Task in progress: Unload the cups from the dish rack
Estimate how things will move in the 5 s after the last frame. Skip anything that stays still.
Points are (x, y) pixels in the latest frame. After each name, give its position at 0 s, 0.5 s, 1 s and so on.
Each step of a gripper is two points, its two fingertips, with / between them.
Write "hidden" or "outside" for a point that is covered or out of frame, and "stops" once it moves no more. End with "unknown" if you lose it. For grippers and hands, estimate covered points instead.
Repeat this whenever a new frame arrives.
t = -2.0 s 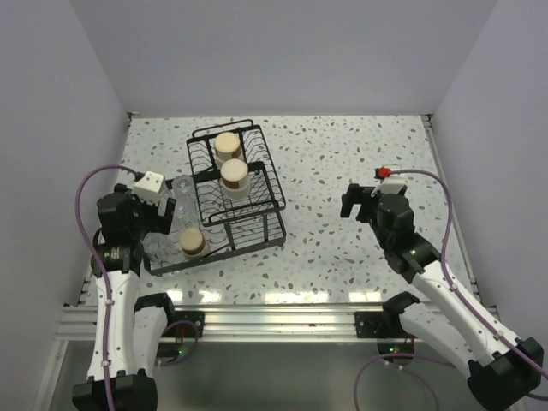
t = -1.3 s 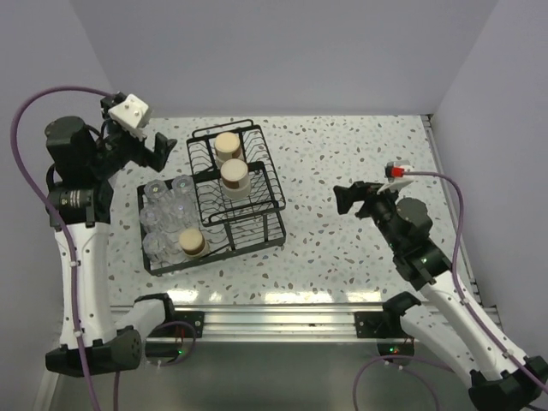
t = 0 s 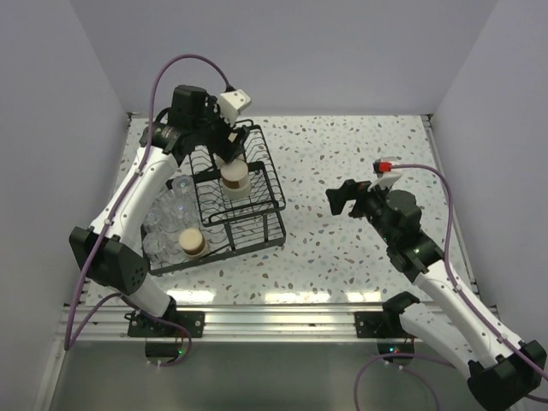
small cream cup with brown band: (228, 148) (228, 148) (229, 140) (236, 109) (246, 116) (260, 126) (301, 133) (352, 212) (364, 230) stops
robot's left gripper: (224, 131)/(244, 150) (226, 133)/(242, 149) (221, 115)/(240, 132) (222, 84)/(242, 105) (235, 95)/(251, 117) (240, 104)/(254, 123) (218, 95)/(245, 120) (200, 111)/(230, 134) (201, 120)/(230, 142) (206, 122)/(233, 146) (226, 150)/(243, 178)
robot's right gripper: (327, 190)/(356, 186) (326, 191)/(354, 188) (297, 159)/(318, 155) (269, 145)/(276, 138) (251, 140)/(252, 136) (255, 137)/(255, 137) (289, 139)/(290, 139) (348, 230)/(350, 229) (357, 233)/(359, 233) (348, 235)/(357, 234) (338, 224)/(365, 221)

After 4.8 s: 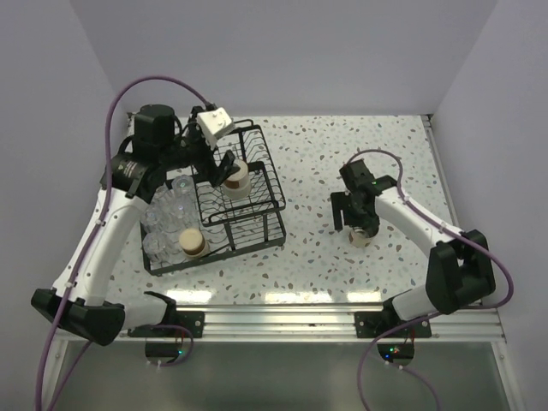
cream cup with brown patch: (235, 178) (235, 178) (234, 175) (244, 153) (257, 140) (261, 145) (294, 146) (349, 176) (373, 210) (370, 221) (368, 225)
robot's left gripper: (220, 138)/(240, 167) (230, 155)/(247, 183) (236, 165)/(248, 184) (232, 127)/(249, 148) (260, 128)/(267, 147) (260, 128)/(267, 148) (257, 132)/(269, 157) (233, 123)/(256, 147) (225, 124)/(249, 150) stops
robot's right gripper: (339, 230)/(362, 227) (338, 225)/(368, 222) (338, 223)/(368, 220) (318, 182)/(340, 177) (276, 165)/(280, 160) (271, 157)/(271, 156) (293, 157)/(294, 157) (349, 190)/(350, 189) (370, 212)/(371, 212) (362, 221)/(363, 221) (354, 228)/(366, 223)

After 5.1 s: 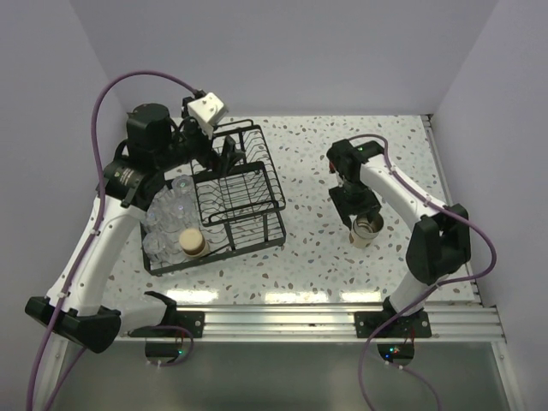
cream cup with brown band: (194, 243) (194, 243) (194, 243) (194, 243) (194, 243) (194, 243) (192, 244) (192, 244) (192, 244) (182, 222) (165, 179)
robot's left gripper: (219, 127)/(244, 153) (138, 153)/(169, 170) (163, 218)/(181, 241) (183, 218)/(193, 248) (194, 220)/(201, 249) (193, 221)/(199, 249) (181, 234)/(186, 260) (184, 227)/(189, 255) (192, 230)/(196, 252) (180, 204)/(188, 227) (149, 155)/(171, 175)
robot's right gripper: (351, 228)/(369, 221) (342, 210)/(366, 202) (344, 205)/(370, 197) (344, 207)/(370, 200) (344, 207)/(370, 199) (344, 207)/(370, 199) (343, 207)/(369, 198) (343, 207)/(369, 198) (343, 207)/(369, 198) (342, 208)/(367, 199) (329, 192)/(354, 185)

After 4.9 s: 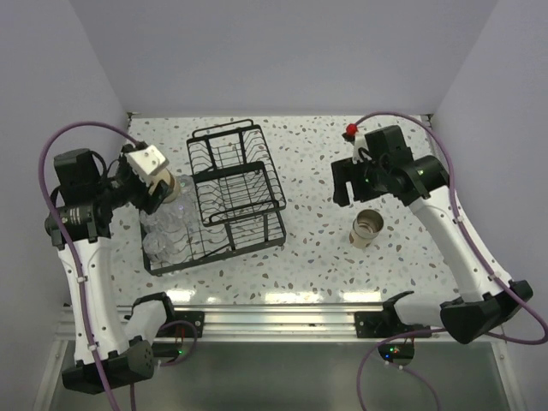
cream cup with brown band: (163, 185) (178, 140) (187, 144) (194, 148) (250, 137) (374, 196) (375, 213) (371, 219) stops
robot's left gripper: (153, 167)/(172, 188) (164, 122)/(183, 142) (177, 126)/(188, 151) (184, 136)/(193, 158) (174, 122)/(193, 149) (152, 125)/(182, 146) (152, 128)/(182, 150) (153, 131)/(182, 152) (146, 144)/(176, 164) (129, 188)/(158, 203) (135, 209)/(163, 220)
robot's right gripper: (335, 199)/(360, 191) (268, 168)/(280, 158) (219, 158)/(223, 152) (205, 153)/(205, 153) (245, 144)/(246, 144) (367, 193)/(368, 193) (365, 212)/(365, 212) (360, 219)/(361, 219) (345, 215)/(367, 211) (347, 204)/(375, 199) (348, 202)/(376, 197)

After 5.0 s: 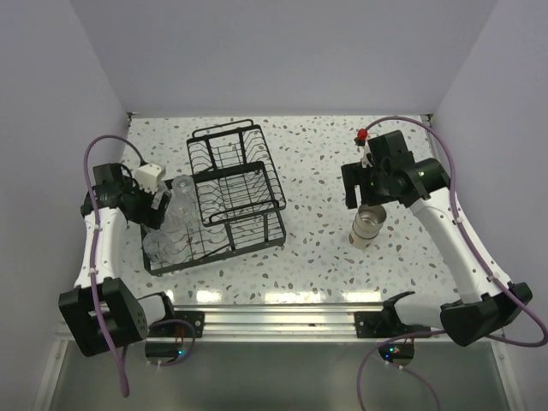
clear plastic cup: (155, 219) (155, 219) (154, 217) (146, 190) (166, 147) (185, 141) (195, 150) (247, 122) (352, 126) (386, 140) (397, 148)
robot's left gripper: (135, 208)/(163, 219) (144, 211)/(168, 220) (147, 212)/(168, 219) (133, 183)/(157, 192) (143, 106)/(168, 124) (173, 122)/(187, 141) (185, 139)/(194, 158) (161, 112)/(187, 134) (141, 117)/(173, 135) (137, 101)/(166, 116) (140, 106)/(168, 120)
robot's right gripper: (348, 202)/(376, 197) (348, 202)/(376, 197) (348, 203)/(376, 197) (343, 190)/(371, 185) (259, 147)/(273, 137) (201, 151)/(206, 147) (200, 157)/(200, 157) (232, 133)/(234, 132) (357, 119)/(358, 119) (386, 145)/(387, 145) (388, 150)/(391, 150)

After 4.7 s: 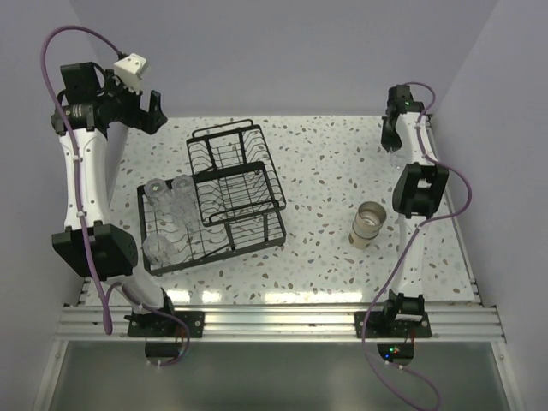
clear plastic cup: (158, 195) (158, 195) (158, 195) (158, 195) (158, 195) (158, 195) (158, 144) (157, 90) (186, 73) (206, 71) (226, 69)
robot's left gripper: (139, 104)/(166, 118) (140, 106)/(168, 120) (125, 132)/(154, 146) (137, 186)/(163, 198) (148, 188)/(173, 199) (152, 191)/(171, 198) (137, 173)/(157, 182) (121, 69)/(147, 81) (197, 64)/(211, 77) (217, 64)/(227, 78) (218, 62)/(228, 75)
robot's right gripper: (390, 151)/(391, 151) (381, 149)/(398, 150) (379, 135)/(405, 138) (374, 120)/(401, 123) (375, 120)/(403, 123) (378, 118)/(406, 121) (360, 115)/(387, 117) (298, 80)/(319, 70) (238, 77)/(243, 75) (246, 76)/(248, 75) (258, 73)/(259, 70)

